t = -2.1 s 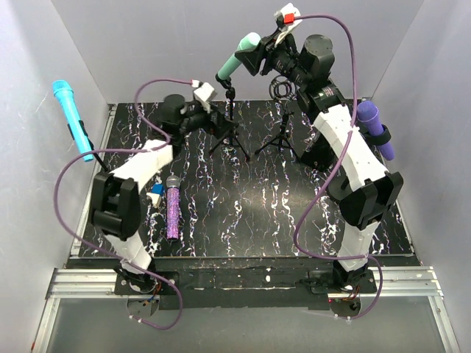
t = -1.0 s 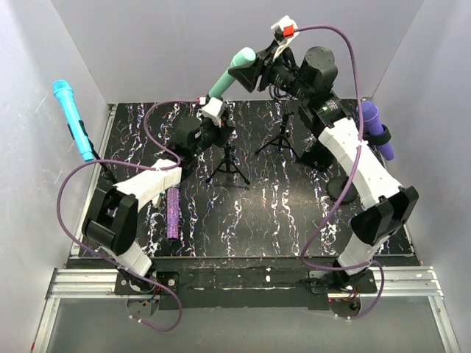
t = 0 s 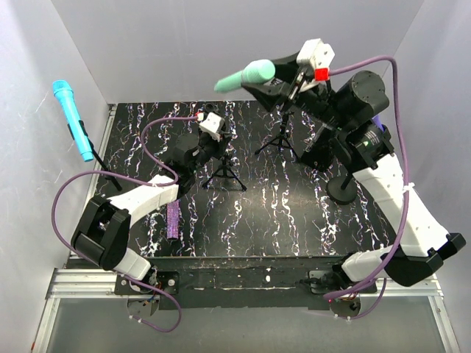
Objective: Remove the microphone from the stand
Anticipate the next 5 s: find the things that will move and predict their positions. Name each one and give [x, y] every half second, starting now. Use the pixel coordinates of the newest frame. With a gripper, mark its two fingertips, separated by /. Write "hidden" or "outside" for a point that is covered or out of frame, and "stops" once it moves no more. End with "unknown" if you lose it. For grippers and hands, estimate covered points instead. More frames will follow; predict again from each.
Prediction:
mint green microphone: [245, 76] [258, 65] [271, 99] [265, 113] [263, 114] [250, 108] [206, 125] [170, 182] [184, 200] [193, 214] [196, 217]
robot's left gripper: [228, 136]/[229, 136] [214, 130]/[236, 142] [207, 118]/[225, 146] [265, 120]/[271, 140] [270, 114]/[274, 127] [264, 113]/[267, 122] [182, 103]/[190, 110] [169, 176]/[177, 180] [189, 206]/[196, 207] [190, 215]/[201, 215] [188, 213]/[203, 214]
robot's right gripper: [242, 83]/[253, 64] [253, 68]/[267, 52] [273, 98]/[285, 83] [262, 112]/[269, 97] [261, 112]/[268, 97] [259, 118]/[270, 94] [275, 146]/[290, 124] [275, 155]/[290, 133] [274, 156]/[288, 134] stops

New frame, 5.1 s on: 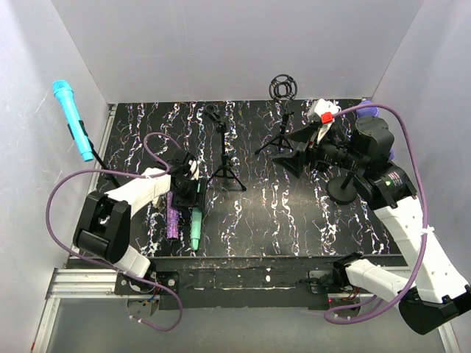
mint green microphone: [197, 217] [200, 218] [184, 217] [177, 217] stops
black tripod stand with clip: [223, 149] [223, 149] [223, 149] [223, 149] [223, 149] [224, 151] [226, 157] [228, 161] [228, 163] [227, 166] [228, 173]
robot's left gripper: [188, 211]/[203, 212] [207, 208]/[220, 209] [193, 209]/[209, 210] [196, 186]/[211, 191] [214, 142]/[222, 149] [229, 136]/[230, 137] [231, 138]/[232, 139] [228, 141]/[229, 142] [225, 140]/[226, 141] [227, 144]/[227, 145] [226, 144]/[227, 145]
robot's right gripper: [272, 158]/[286, 136] [270, 157]/[283, 136] [272, 158]/[285, 136] [267, 158]/[279, 139] [266, 156]/[278, 142] [266, 162]/[279, 148] [252, 161]/[264, 153] [244, 166]/[253, 162] [234, 174]/[241, 172] [229, 170]/[231, 170] [231, 174]/[233, 171]

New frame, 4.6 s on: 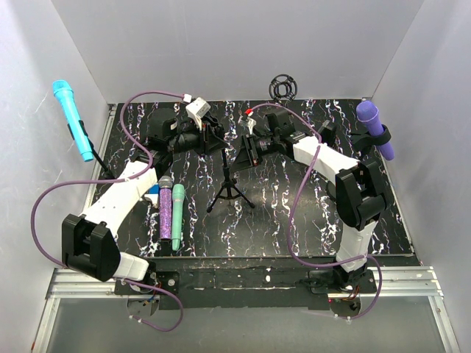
black tripod stand with clip: [227, 167] [229, 175] [223, 177] [221, 177] [220, 177] [220, 177] [223, 177] [221, 177] [210, 192] [208, 199] [209, 203]
robot's left gripper: [226, 145]/[227, 145] [226, 148]/[227, 148] [222, 156]/[223, 156] [222, 156]/[223, 156] [220, 155]/[221, 155] [220, 154]/[221, 155] [220, 154]/[221, 154] [221, 152]/[222, 152] [206, 160]/[218, 177] [191, 171]/[205, 194] [204, 184]/[211, 199]
robot's right gripper: [229, 170]/[231, 170] [233, 181]/[233, 176] [233, 183]/[232, 164] [224, 173]/[230, 154] [224, 175]/[235, 166] [236, 186]/[247, 175] [222, 173]/[233, 163] [244, 195]/[254, 183] [252, 199]/[259, 181] [254, 201]/[259, 182] [256, 202]/[262, 182]

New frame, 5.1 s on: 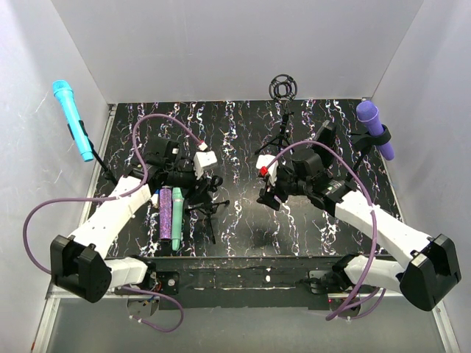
black tripod stand with clip: [209, 204] [218, 176] [229, 150] [232, 131] [232, 124] stops
solid purple microphone: [375, 130] [375, 130] [375, 130] [375, 130] [375, 130] [375, 130] [375, 130] [370, 129] [366, 132] [328, 143] [279, 137]
black round-base microphone stand: [355, 166] [355, 166] [355, 166] [355, 166] [355, 166] [355, 166] [355, 166] [353, 166] [349, 168] [315, 178] [282, 179]
robot's left gripper: [207, 188]/[211, 199] [220, 167]/[222, 173] [235, 135]/[238, 140] [234, 109]/[239, 115] [212, 106]/[230, 121] [206, 124]/[225, 137] [220, 147]/[235, 158] [227, 143]/[238, 154] [229, 143]/[238, 154] [229, 142]/[239, 155] [229, 138]/[238, 156]
robot's right gripper: [257, 201]/[264, 181] [265, 199]/[272, 179] [274, 195]/[282, 175] [281, 194]/[290, 173] [291, 188]/[302, 164] [341, 146]/[369, 127] [361, 129]/[389, 115] [352, 134]/[372, 118] [354, 131]/[367, 119] [317, 143]/[324, 131] [263, 139]/[268, 127]

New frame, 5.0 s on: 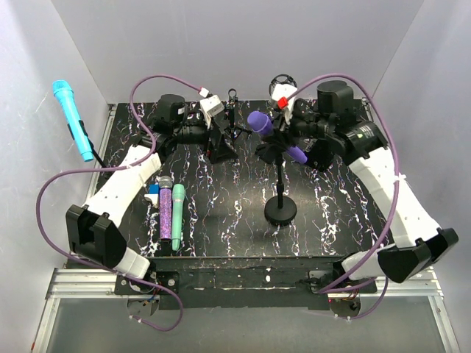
solid purple microphone: [276, 137] [262, 131] [263, 133] [263, 133] [264, 127] [262, 96] [267, 79] [270, 76] [266, 79] [266, 87] [231, 111]
black round-base microphone stand: [280, 179] [250, 174] [249, 174] [250, 174] [251, 174] [251, 172] [249, 171] [244, 173] stops
robot's left gripper: [229, 138]/[238, 156] [236, 138]/[244, 159] [248, 143]/[254, 164] [255, 145]/[257, 157] [256, 147]/[257, 155] [256, 143]/[258, 152] [252, 134]/[258, 149] [246, 100]/[258, 118] [265, 93]/[275, 111] [268, 95]/[273, 103] [239, 64]/[246, 71]
robot's right gripper: [262, 138]/[266, 126] [252, 130]/[257, 119] [253, 133]/[259, 122] [253, 132]/[259, 121] [254, 129]/[260, 118] [251, 94]/[258, 83] [256, 80]/[264, 67] [260, 68]/[271, 60] [257, 67]/[267, 62] [256, 77]/[266, 72] [267, 106]/[283, 90]

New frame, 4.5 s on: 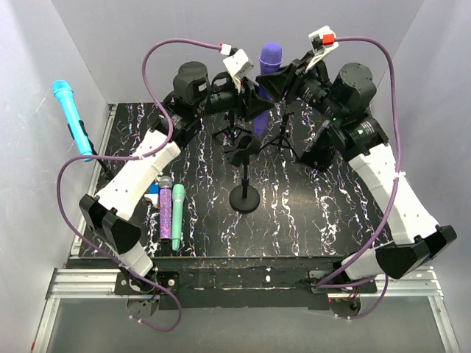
solid purple microphone: [266, 88] [228, 112] [191, 137] [193, 198] [190, 213] [194, 213] [198, 213] stops
robot's left gripper: [268, 95]/[273, 103] [234, 62]/[242, 69] [188, 137]/[196, 141] [189, 205]/[196, 206] [186, 220]/[193, 221] [185, 211]/[205, 211] [208, 154]/[220, 174] [210, 158]/[220, 178] [196, 161]/[209, 181] [210, 163]/[222, 179] [234, 174]/[241, 183]
robot's right gripper: [257, 78]/[266, 72] [268, 109]/[284, 93] [273, 130]/[289, 115] [270, 131]/[284, 116] [271, 134]/[286, 118] [271, 139]/[285, 123] [272, 167]/[283, 153] [253, 169]/[260, 152] [238, 160]/[240, 153] [243, 146]/[245, 144] [250, 139]/[254, 139]

